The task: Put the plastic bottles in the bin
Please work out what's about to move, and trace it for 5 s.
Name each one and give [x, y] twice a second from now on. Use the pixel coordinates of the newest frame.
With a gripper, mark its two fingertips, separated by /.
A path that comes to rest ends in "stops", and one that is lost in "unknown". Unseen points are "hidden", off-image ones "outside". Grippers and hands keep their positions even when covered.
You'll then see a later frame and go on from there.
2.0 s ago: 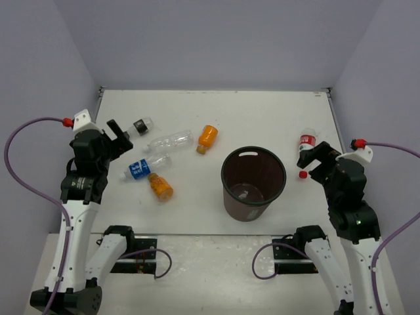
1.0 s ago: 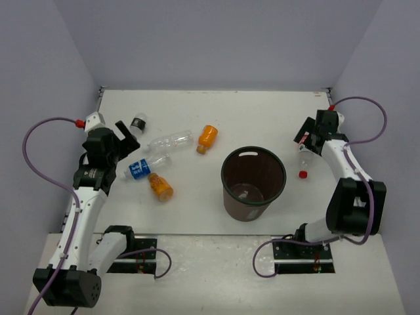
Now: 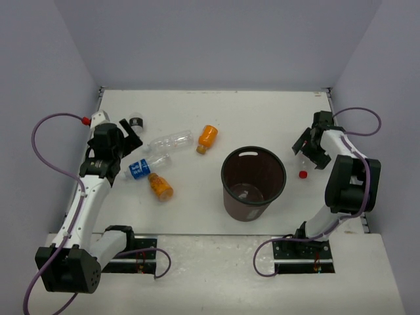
clear bottle with red label: [306, 151] [300, 138] [292, 123] [284, 116] [256, 148] [253, 195] [258, 187] [254, 184] [259, 188] stops
orange juice bottle: [160, 187] [160, 187] [160, 187] [160, 187] [160, 187] [160, 187] [160, 187] [162, 186] [171, 182] [215, 148] [252, 165]
robot's left gripper: [116, 149]/[137, 137] [115, 149]/[136, 136] [118, 150]/[139, 137] [127, 167]/[147, 156] [134, 179]/[153, 168] [141, 186]/[160, 176] [150, 194]/[170, 184] [157, 192]/[170, 186] [167, 184]/[180, 181] [222, 133]/[234, 141] [242, 150]/[263, 169]
robot's right gripper: [297, 155]/[316, 168] [300, 161]/[310, 167] [301, 151]/[311, 157] [269, 143]/[280, 141] [251, 175]/[260, 170] [253, 163]/[269, 157] [277, 124]/[300, 131] [285, 149]/[306, 161] [287, 163]/[308, 175] stops

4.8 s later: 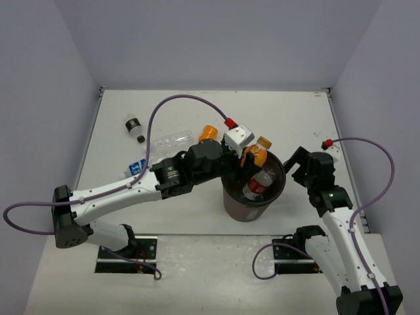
orange juice bottle: [255, 154] [246, 180] [243, 193] [239, 192] stops
orange juice bottle: [207, 139] hidden [207, 139] [207, 139] [208, 142] [207, 138] [231, 125] [242, 162] [242, 198] stops
robot's left gripper: [248, 155]/[260, 167] [237, 145]/[259, 163] [185, 106]/[211, 111] [201, 127]/[221, 134] [202, 133]/[221, 139] [205, 136]/[217, 140] [221, 101]/[238, 106] [246, 151]/[261, 163] [236, 148]/[261, 162] [147, 131]/[170, 118] [134, 173]/[149, 155]
robot's right gripper: [285, 163]/[305, 175] [284, 164]/[304, 176] [285, 158]/[305, 171] [296, 130]/[317, 144] [296, 134]/[318, 147] [296, 139]/[318, 153] [288, 151]/[310, 163] [287, 156]/[308, 168] stops

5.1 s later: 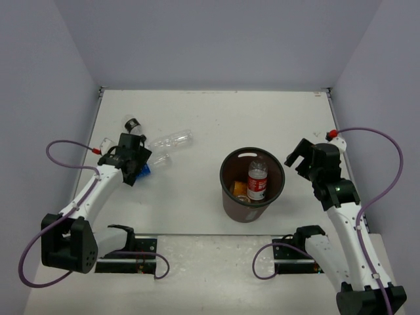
clear bottle with blue label: [146, 167] [146, 167] [146, 175] [144, 179] [173, 121] [233, 149] [252, 164] [264, 183] [261, 181] stops
robot's left gripper: [134, 177]/[146, 157] [135, 180]/[140, 159] [135, 183]/[139, 162] [129, 181]/[133, 167] [163, 113]/[173, 107] [255, 137]/[267, 150] [253, 146]/[268, 164] [241, 140]/[262, 160] [163, 131]/[188, 124] [157, 158]/[172, 140] [163, 164]/[168, 143]

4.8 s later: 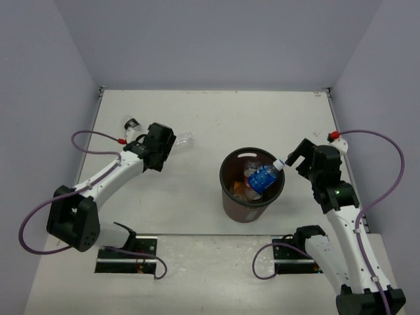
clear unlabelled bottle: [170, 145] [169, 146] [169, 147] [176, 143] [218, 123] [246, 150] [237, 169] stops
robot's left gripper: [161, 161]/[171, 140] [163, 160]/[166, 139] [163, 155]/[165, 139] [162, 156]/[164, 144] [213, 104]/[225, 105] [251, 137]/[260, 151] [247, 136]/[261, 157] [234, 126]/[255, 146] [142, 96]/[165, 90] [129, 130]/[148, 121] [123, 135]/[140, 126]
robot's right gripper: [290, 155]/[311, 168] [291, 156]/[312, 169] [291, 157]/[312, 169] [293, 156]/[314, 169] [292, 156]/[312, 169] [290, 158]/[310, 169] [289, 158]/[310, 170] [289, 158]/[310, 170] [293, 132]/[314, 145] [300, 120]/[320, 135] [298, 122]/[318, 136]

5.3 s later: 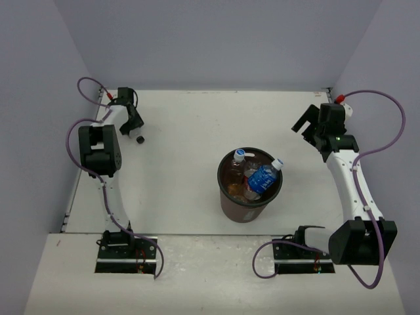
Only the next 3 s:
small bottle with black label: [135, 128] [157, 102] [211, 123] [253, 171] [240, 181] [236, 185] [236, 185]
robot's left gripper: [128, 133]/[138, 128] [151, 97]/[164, 94] [218, 116]/[228, 127] [258, 164]/[266, 178] [251, 152]/[268, 175] [174, 90]/[201, 92] [117, 152]/[140, 142]
robot's right gripper: [297, 127]/[317, 141] [300, 135]/[321, 149] [297, 140]/[318, 153] [297, 145]/[318, 157] [297, 146]/[318, 159] [299, 147]/[320, 159] [303, 150]/[324, 163]

